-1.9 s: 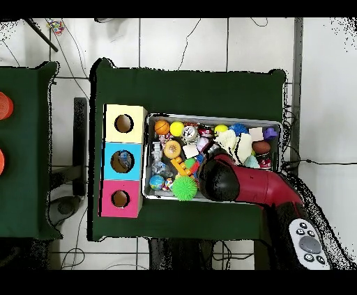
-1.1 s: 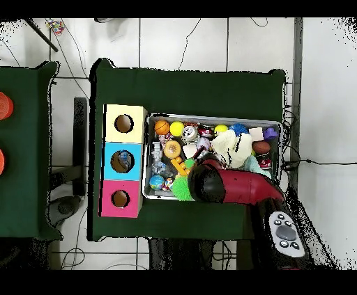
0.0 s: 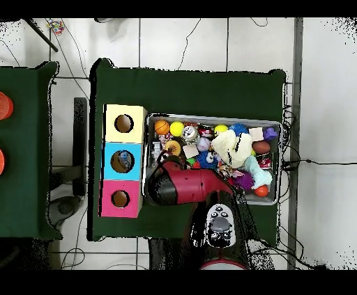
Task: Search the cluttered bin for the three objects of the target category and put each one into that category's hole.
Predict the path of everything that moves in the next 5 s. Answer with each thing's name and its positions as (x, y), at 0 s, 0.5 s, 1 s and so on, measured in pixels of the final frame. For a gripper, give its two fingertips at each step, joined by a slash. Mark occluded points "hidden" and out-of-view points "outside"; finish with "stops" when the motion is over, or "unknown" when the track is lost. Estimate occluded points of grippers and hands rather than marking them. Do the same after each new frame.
gripper: (176, 151)/(186, 156) (181, 148)/(190, 153) (181, 156)/(190, 161) (178, 157)/(186, 162) (177, 161)/(186, 166) (177, 172)/(185, 178) (176, 175)/(185, 181) (176, 173)/(184, 179) (175, 171)/(184, 177) (170, 165)/(178, 172) (167, 166)/(176, 172)

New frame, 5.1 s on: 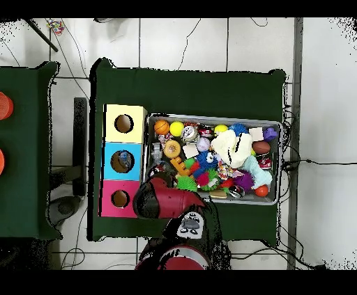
gripper: (167, 166)/(176, 172) (168, 160)/(177, 166) (167, 163)/(175, 169) (168, 170)/(168, 170) (168, 171)/(168, 171) (168, 171)/(168, 171) (167, 178)/(167, 178) (169, 185)/(169, 185) (173, 185)/(173, 185) (168, 185)/(176, 192) (161, 191)/(170, 197)

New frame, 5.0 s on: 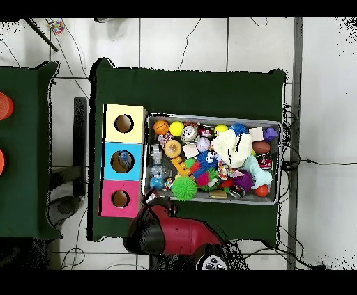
gripper: (161, 191)/(170, 197) (155, 195)/(164, 201) (157, 192)/(165, 198) (157, 191)/(165, 196) (156, 191)/(165, 197) (155, 192)/(164, 198) (155, 182)/(165, 189) (161, 181)/(170, 188) (167, 179)/(176, 185) (168, 163)/(176, 170) (162, 149)/(171, 156)

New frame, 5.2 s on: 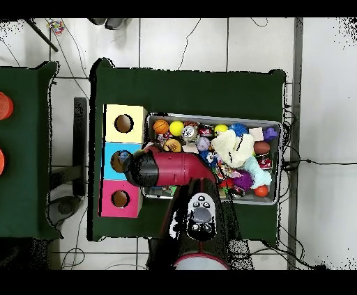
gripper: (161, 145)/(170, 152) (164, 138)/(174, 144) (179, 136)/(187, 142) (179, 146)/(187, 151) (173, 165)/(182, 170) (170, 175)/(179, 180) (168, 178)/(177, 184) (168, 180)/(177, 185) (167, 180)/(176, 186) (164, 179)/(172, 185) (162, 174)/(170, 180)

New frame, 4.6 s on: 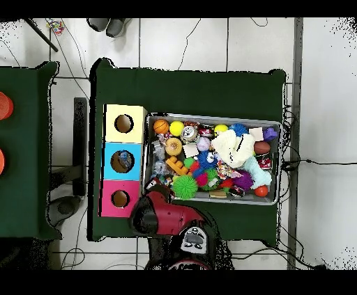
gripper: (164, 177)/(172, 184) (162, 174)/(170, 180) (163, 175)/(171, 181) (164, 175)/(172, 181) (160, 170)/(168, 175) (161, 168)/(169, 174) (161, 168)/(169, 174) (161, 167)/(170, 173) (164, 169)/(173, 175) (166, 169)/(175, 174) (169, 172)/(178, 176)

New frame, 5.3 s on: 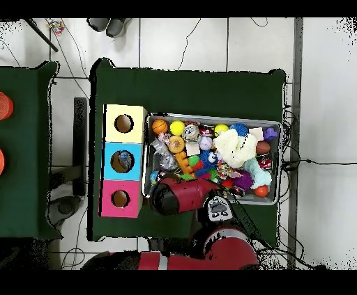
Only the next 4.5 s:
gripper: (171, 172)/(178, 175) (175, 173)/(175, 173) (175, 173)/(175, 173) (175, 173)/(175, 173) (176, 176)/(176, 176) (176, 186)/(176, 186) (172, 192)/(182, 195) (175, 187)/(184, 193) (177, 175)/(184, 182) (185, 154)/(190, 163)

